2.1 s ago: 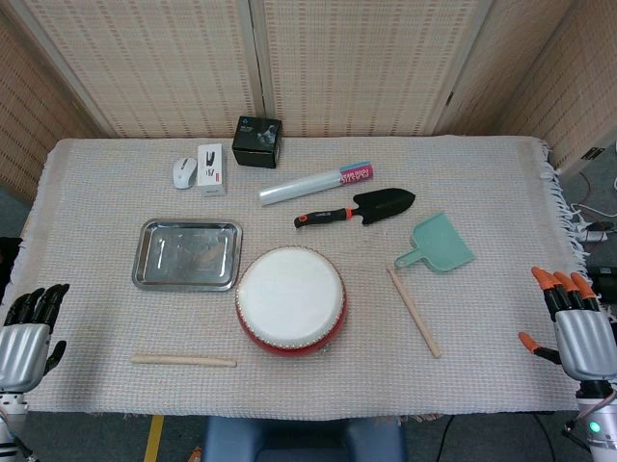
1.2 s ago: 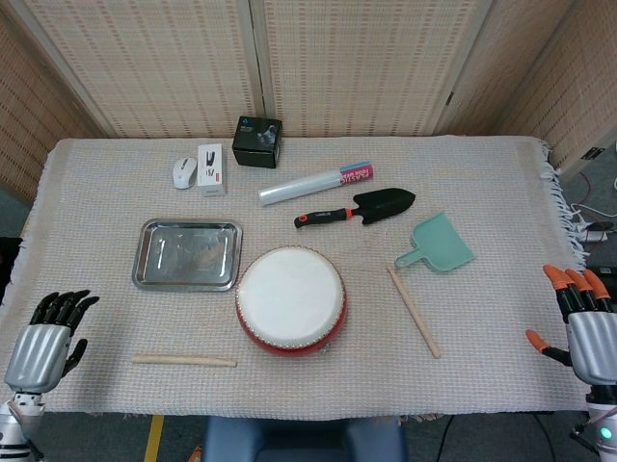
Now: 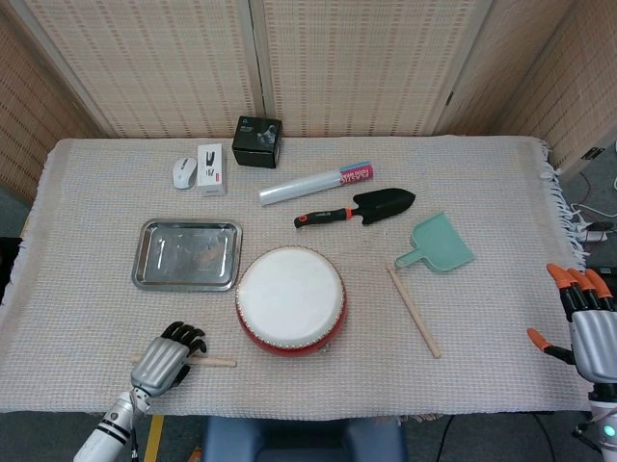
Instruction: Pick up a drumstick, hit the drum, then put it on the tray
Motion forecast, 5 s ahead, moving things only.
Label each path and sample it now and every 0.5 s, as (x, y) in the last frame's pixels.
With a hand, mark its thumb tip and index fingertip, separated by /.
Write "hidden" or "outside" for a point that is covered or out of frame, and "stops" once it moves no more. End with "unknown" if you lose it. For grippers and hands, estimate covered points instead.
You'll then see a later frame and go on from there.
wooden drumstick: (183, 360) (183, 361) (186, 361) (184, 353) (168, 336) (157, 325) (164, 317) (187, 307) (204, 301) (195, 303) (189, 304)
left hand: (187, 368)/(204, 350) (192, 368)/(204, 356) (195, 368)/(205, 361) (193, 360)/(202, 345) (176, 337)/(187, 320) (162, 319)/(175, 317) (175, 312)/(182, 318) (208, 316)/(209, 316) (216, 319)/(218, 314) (214, 311)/(209, 318) (213, 310)/(205, 326)

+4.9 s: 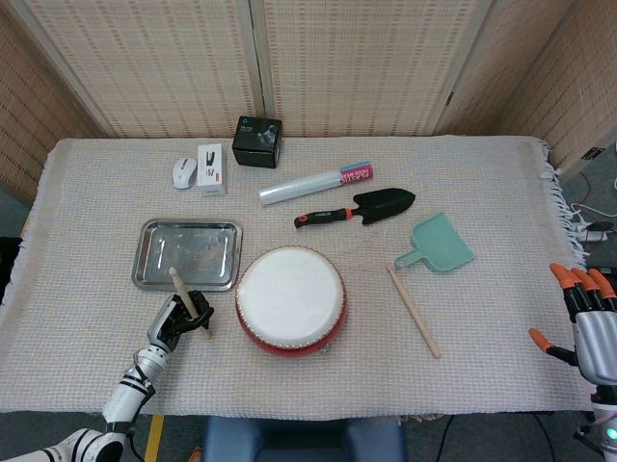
wooden drumstick: (191, 304) (186, 304) (182, 305) (176, 308) (173, 311) (169, 315) (166, 315) (174, 301) (214, 288) (237, 269) (237, 262)
left hand: (212, 310)/(206, 325) (216, 314)/(202, 328) (216, 321)/(198, 329) (212, 325)/(193, 332) (211, 330)/(190, 337) (206, 329)/(183, 338) (194, 318)/(173, 330) (186, 305)/(174, 310) (209, 294)/(206, 288) (229, 277)/(232, 267) (230, 268)/(236, 258)
right hand: (531, 330)/(552, 265) (530, 330)/(551, 264) (530, 330)/(551, 265) (529, 330)/(551, 265) (529, 330)/(550, 265) (530, 329)/(551, 264) (531, 328)/(552, 262) (532, 324)/(554, 258) (535, 321)/(556, 254) stops

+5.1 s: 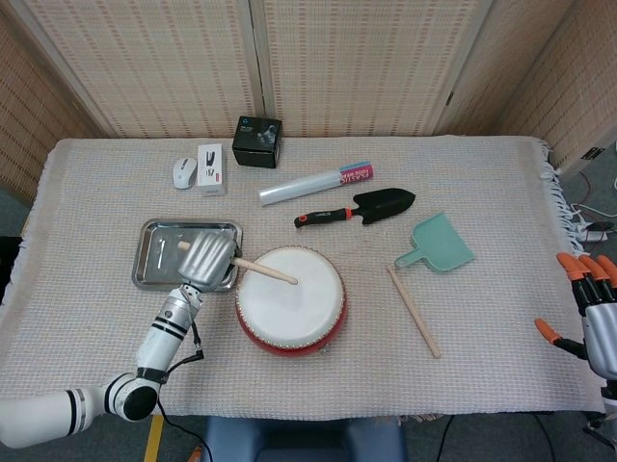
wooden drumstick: (237, 262) (230, 265) (227, 261) (223, 262) (221, 256) (223, 262) (221, 270) (221, 265) (225, 265) stops
left hand: (229, 268)/(236, 257) (224, 272)/(227, 262) (221, 269)/(224, 258) (218, 269)/(221, 259) (217, 261)/(221, 253) (219, 267)/(223, 258) (215, 276)/(217, 266) (216, 270)/(220, 260) (219, 270)/(223, 261) stops
right hand: (537, 320)/(560, 255) (534, 326)/(553, 259) (528, 334)/(539, 267) (526, 336)/(536, 268) (526, 336)/(538, 268) stops

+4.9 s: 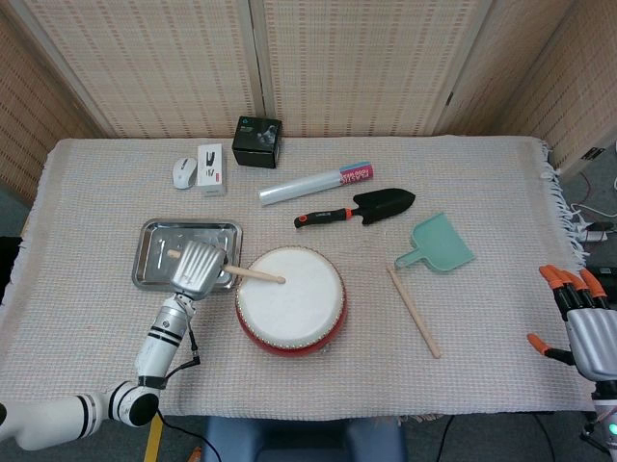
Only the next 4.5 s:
wooden drumstick: (226, 268) (228, 266) (226, 272) (221, 268) (193, 242) (175, 240) (182, 243) (186, 245) (188, 249) (186, 253)
left hand: (221, 273)/(224, 264) (222, 270)/(226, 262) (220, 277)/(223, 268) (215, 273)/(218, 263) (187, 249)/(191, 238) (170, 247)/(169, 239) (177, 249)/(183, 235) (182, 250)/(189, 209) (182, 252)/(189, 207) (176, 249)/(182, 198)

